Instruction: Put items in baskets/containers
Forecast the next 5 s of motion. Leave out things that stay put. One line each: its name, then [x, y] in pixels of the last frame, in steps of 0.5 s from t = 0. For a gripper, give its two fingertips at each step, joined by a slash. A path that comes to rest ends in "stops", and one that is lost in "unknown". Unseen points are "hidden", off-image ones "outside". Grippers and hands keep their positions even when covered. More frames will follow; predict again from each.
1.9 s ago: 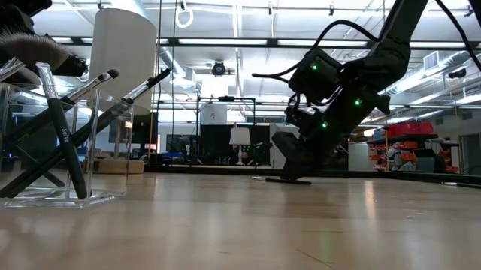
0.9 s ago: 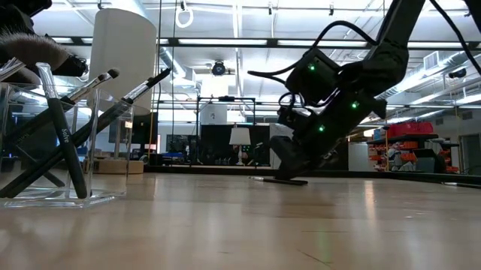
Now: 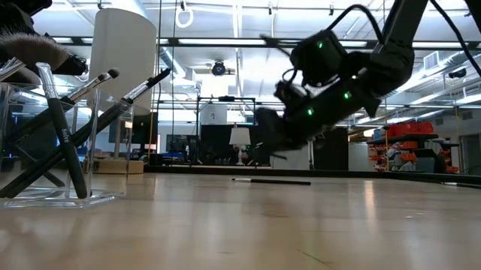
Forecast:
thin black makeup brush: [265, 151] [212, 49] hidden hidden hidden hidden hidden hidden [103, 40] [104, 71] [96, 89]
robot's left gripper: [81, 70]/[71, 63] [90, 49]/[80, 43] outside outside outside outside outside outside [110, 12]/[106, 8] [113, 56]/[108, 52] [116, 62]/[101, 50]
robot's right gripper: [260, 153]/[260, 153] [211, 52]/[211, 52] outside outside outside outside outside outside outside stops

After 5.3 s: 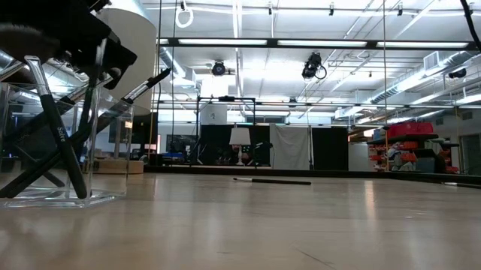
thin black makeup brush: [91, 98] [88, 129] stops
thin black makeup brush: [271, 181] [271, 181] [271, 181] [271, 181] [271, 181] [259, 162] [240, 125] [209, 29] hidden hidden hidden
robot's left gripper: [128, 60]/[100, 36] [130, 26]/outside [97, 42]/[80, 32] [97, 72]/[85, 67] [97, 75]/[85, 71] [97, 75]/[85, 70] [97, 74]/[85, 69] [111, 41]/[96, 32] outside outside outside
robot's right gripper: outside outside [183, 60]/[189, 64] [246, 161]/[251, 161] [261, 184]/[269, 183] [264, 198]/[265, 198] [227, 122]/[228, 123] outside outside outside outside

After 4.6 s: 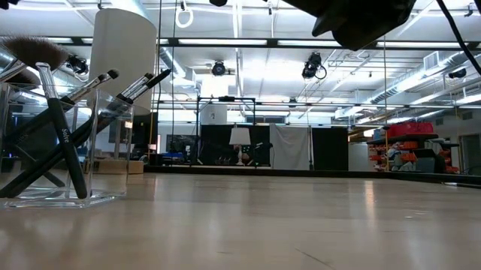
thin black makeup brush: hidden hidden hidden hidden hidden [11, 57] [11, 88] [32, 113] [45, 116] stops
robot's left gripper: outside outside outside outside outside outside [27, 28]/[23, 26] [48, 55]/[42, 51] [59, 31]/[33, 8] [78, 2]/outside [85, 37]/[76, 29]
robot's right gripper: outside outside outside outside outside outside outside outside outside [199, 25]/[207, 40] [313, 38]/[311, 42]

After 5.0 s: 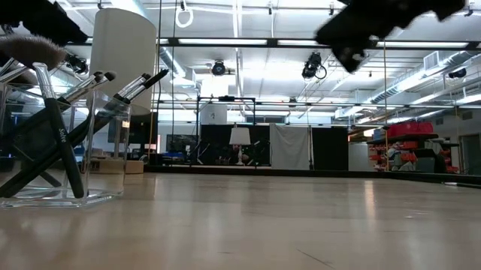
robot's left gripper: [85, 37]/[76, 29] [89, 39]/[82, 32] [89, 39]/[82, 31] [91, 38]/[84, 31] [94, 38]/[88, 31] [94, 38]/[88, 31] [94, 37]/[89, 31] [105, 10]/[105, 10] [111, 14]/[111, 14] [112, 43]/[112, 43] [120, 45]/[120, 45]
robot's right gripper: [313, 38]/[311, 42] [386, 26]/[385, 27] [418, 43]/[417, 44] [414, 54]/[413, 56] [469, 20]/[466, 21] [415, 37]/[414, 38] [395, 59]/[394, 60] stops

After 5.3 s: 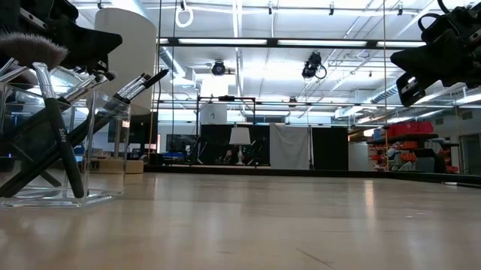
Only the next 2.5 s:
robot's left gripper: [120, 41]/[119, 40] [125, 73]/[125, 73] [125, 73]/[125, 73] [118, 62]/[117, 62] [120, 63]/[120, 63] [121, 61]/[121, 61]

